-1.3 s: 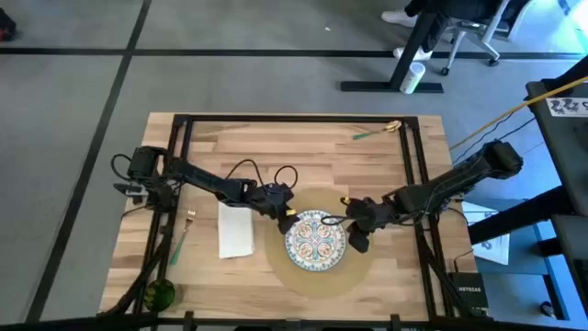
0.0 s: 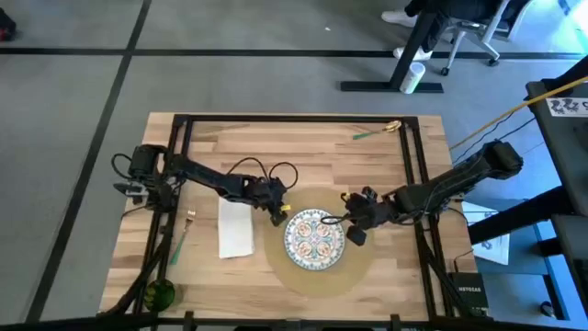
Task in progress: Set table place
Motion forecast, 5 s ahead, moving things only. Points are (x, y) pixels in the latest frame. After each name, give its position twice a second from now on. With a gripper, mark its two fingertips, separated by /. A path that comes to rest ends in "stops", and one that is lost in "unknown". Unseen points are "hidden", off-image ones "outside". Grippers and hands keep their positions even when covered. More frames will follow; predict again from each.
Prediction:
patterned ceramic plate: (314, 239) (314, 238) (313, 238) (312, 237) (311, 234) (309, 231) (308, 228) stops
round tan placemat: (318, 242) (317, 241) (317, 240) (316, 239) (315, 237) (313, 234) (311, 232) stops
left gripper: (276, 216)/(281, 208) (276, 216)/(281, 209) (276, 216)/(281, 210) (277, 216)/(280, 211) (277, 213)/(281, 208) (277, 210)/(281, 205) (277, 207)/(281, 202) (276, 206)/(280, 202) (275, 206)/(279, 201) (277, 204)/(283, 198) (281, 203)/(288, 195)

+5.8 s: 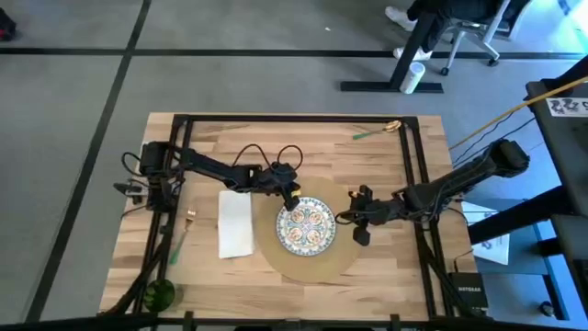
left gripper: (287, 201)/(294, 194) (287, 200)/(294, 193) (286, 198)/(293, 190) (285, 197)/(292, 189) (286, 199)/(291, 192) (286, 201)/(291, 196) (286, 200)/(290, 195) (285, 197)/(289, 192) (284, 195)/(288, 191) (281, 195)/(285, 190) (269, 200)/(274, 195)

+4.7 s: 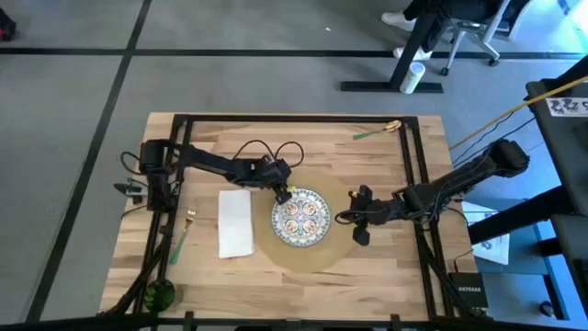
left gripper: (278, 196)/(284, 190) (263, 203)/(268, 198) (248, 211)/(252, 206) (240, 213)/(243, 209) (241, 209)/(245, 204) (239, 204)/(243, 200) (225, 223)/(232, 216) (207, 241)/(218, 233) (191, 243)/(206, 238) (183, 241)/(199, 238) (181, 237)/(196, 238)

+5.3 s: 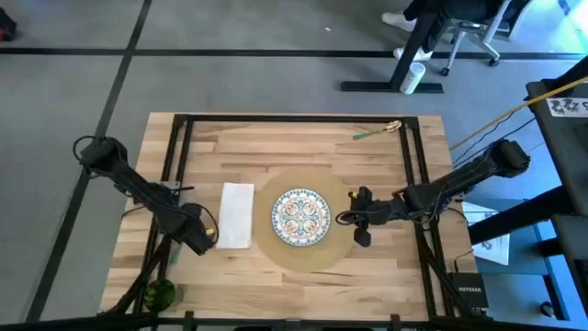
gold fork with green handle: (183, 236) (182, 236) (182, 236) (182, 236) (183, 237) (191, 238) (205, 228) (225, 216) (230, 214) stops
left gripper: (180, 234)/(194, 237) (181, 233)/(190, 235) (182, 232)/(187, 234) (182, 232)/(187, 234) (183, 233)/(188, 234) (191, 233)/(195, 234) (205, 221)/(209, 223) (224, 207)/(229, 208) (229, 205)/(233, 206) stops

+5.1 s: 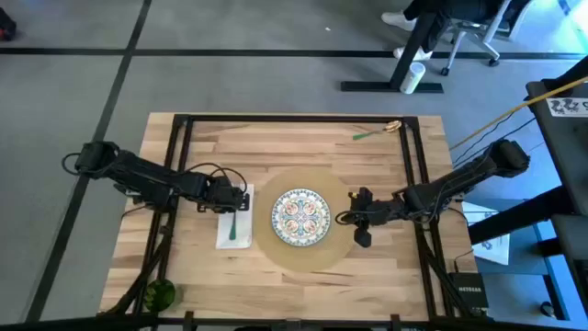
left gripper: (232, 205)/(237, 205) (231, 204)/(241, 203) (237, 201)/(248, 197) (247, 192)/(257, 181) (250, 175)/(260, 161) (252, 161)/(263, 144) (251, 157)/(263, 140) (250, 153)/(263, 135) stops
right gripper: (353, 215)/(349, 195) (352, 214)/(350, 194) (350, 208)/(352, 188) (350, 192)/(355, 172) (356, 162)/(363, 143) (363, 137)/(369, 118) (366, 136)/(370, 117) (369, 134)/(371, 117) (371, 134)/(371, 116) (368, 136)/(366, 119) (364, 138)/(361, 122)

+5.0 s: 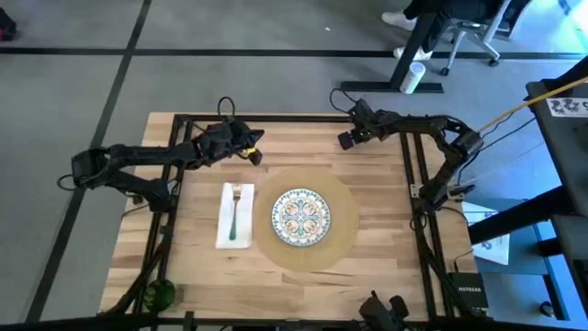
right gripper: (364, 138)/(361, 122) (363, 139)/(360, 123) (362, 139)/(359, 124) (359, 142)/(357, 127) (357, 145)/(355, 129) (356, 145)/(355, 130) (359, 143)/(357, 128) (361, 140)/(359, 131) (357, 138)/(356, 131) (354, 136)/(353, 132) (345, 141)/(344, 138)

